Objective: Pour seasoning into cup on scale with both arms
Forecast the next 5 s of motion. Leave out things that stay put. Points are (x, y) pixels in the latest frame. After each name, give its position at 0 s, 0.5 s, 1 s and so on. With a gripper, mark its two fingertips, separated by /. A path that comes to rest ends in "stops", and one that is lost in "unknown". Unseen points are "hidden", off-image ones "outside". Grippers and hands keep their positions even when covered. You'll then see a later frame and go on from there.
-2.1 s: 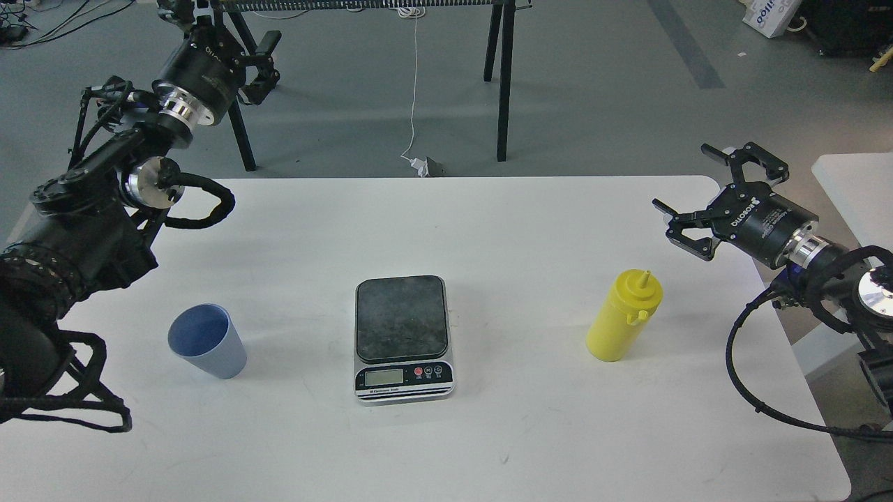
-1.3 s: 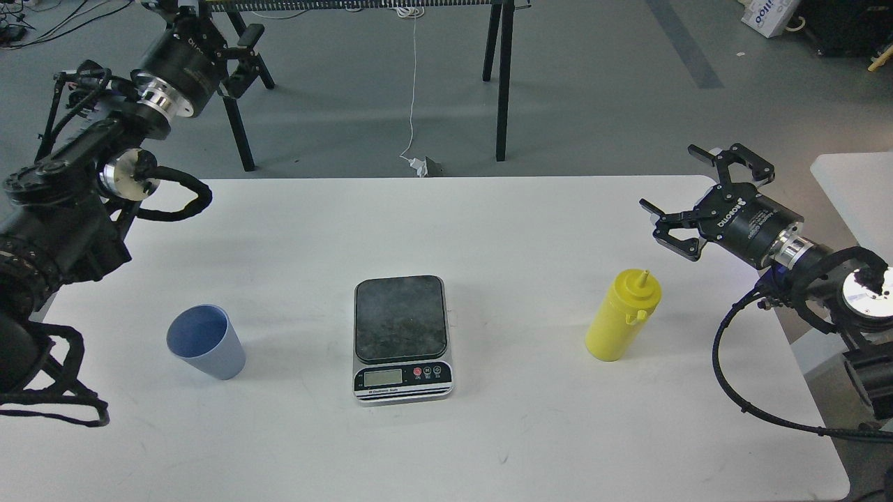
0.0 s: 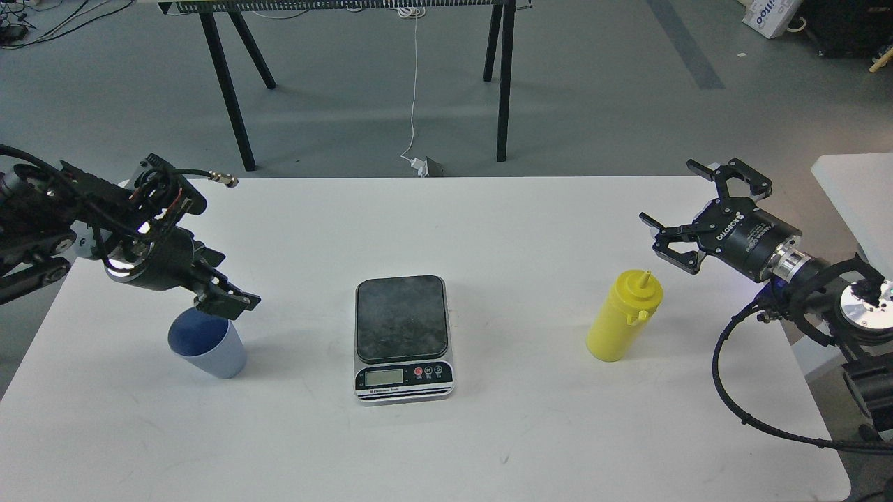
blue cup: (208, 342) (208, 342) (208, 342) (208, 342) (254, 306) (316, 257) (416, 278) (401, 295) (384, 300) (384, 294) (392, 289)
robot's left gripper: (249, 311)/(217, 270) (209, 335)/(175, 295) (202, 341)/(168, 304) (200, 340)/(188, 328) (200, 341)/(200, 341) (236, 258)/(236, 258) (412, 274)/(412, 274) (395, 291)/(395, 291) (381, 298)/(378, 294) (380, 306)/(361, 280) (405, 238)/(369, 209)
robot's right gripper: (684, 169)/(641, 216) (681, 177)/(639, 223) (684, 178)/(642, 225) (690, 179)/(647, 226) (692, 186)/(649, 232) (692, 187)/(650, 233) (701, 184)/(656, 229) (701, 186)/(656, 230) (704, 194)/(659, 237) stops

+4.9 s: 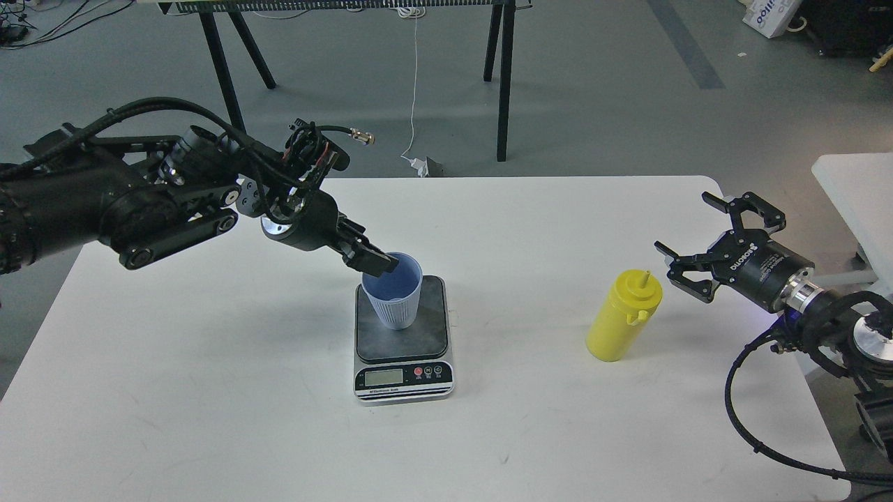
yellow squeeze bottle: (624, 315) (624, 315) (624, 315) (622, 314) (619, 311) (616, 311) (623, 301) (661, 273) (652, 136) (538, 61) (493, 97)
robot's left gripper: (394, 268)/(361, 234) (377, 69)/(343, 90) (356, 15)/(329, 54) (341, 38)/(315, 75) (323, 41)/(298, 79) (320, 52)/(296, 89) (309, 59)/(285, 96) (323, 71)/(301, 109) (320, 73)/(303, 114) (306, 65)/(310, 115) (276, 84)/(289, 135)
robot's right gripper: (700, 200)/(657, 244) (861, 133)/(796, 182) (733, 352)/(688, 357) (687, 325)/(643, 340) (647, 332)/(604, 349) (622, 329)/(580, 346) (584, 331)/(583, 332) (637, 293)/(637, 294) (662, 108)/(661, 109) (549, 35)/(549, 36) (439, 89)/(440, 90)

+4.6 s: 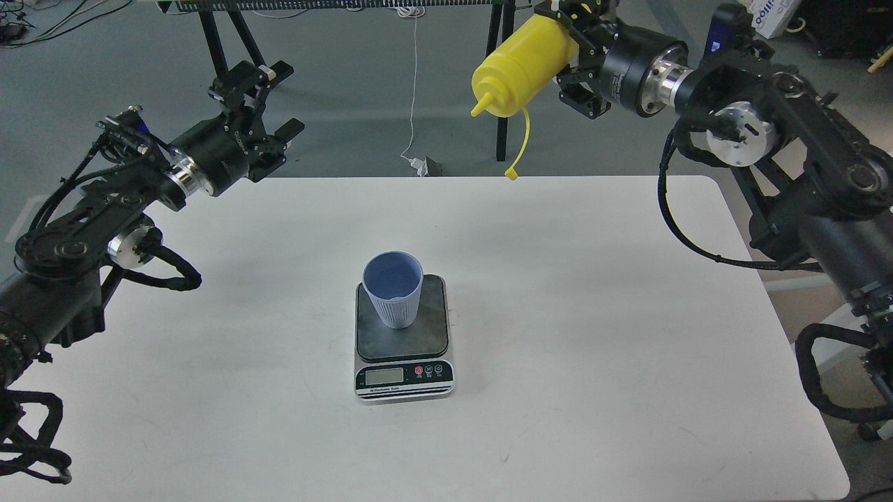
yellow squeeze bottle: (526, 63) (480, 110) (434, 158) (448, 142) (521, 56) (600, 77) (594, 263) (584, 303) (580, 313) (589, 313) (593, 309)
robot's left gripper: (289, 69)/(300, 121) (270, 84)/(284, 135) (265, 91)/(278, 142) (266, 102)/(279, 152) (240, 115)/(252, 163) (204, 146)/(215, 194) (206, 146)/(216, 193) (207, 146)/(216, 194) (206, 153)/(215, 200) (210, 156)/(217, 203) (216, 157)/(223, 203)
robot's right gripper: (529, 34)/(529, 35) (416, 121)/(417, 122) (417, 134)/(418, 135) (415, 146)/(416, 147) (482, 59)/(482, 60) (616, 106)/(614, 107) (577, 269)/(572, 273) (580, 307)/(560, 323) (589, 311)/(550, 344) (601, 316)/(561, 348) (621, 313)/(581, 346)

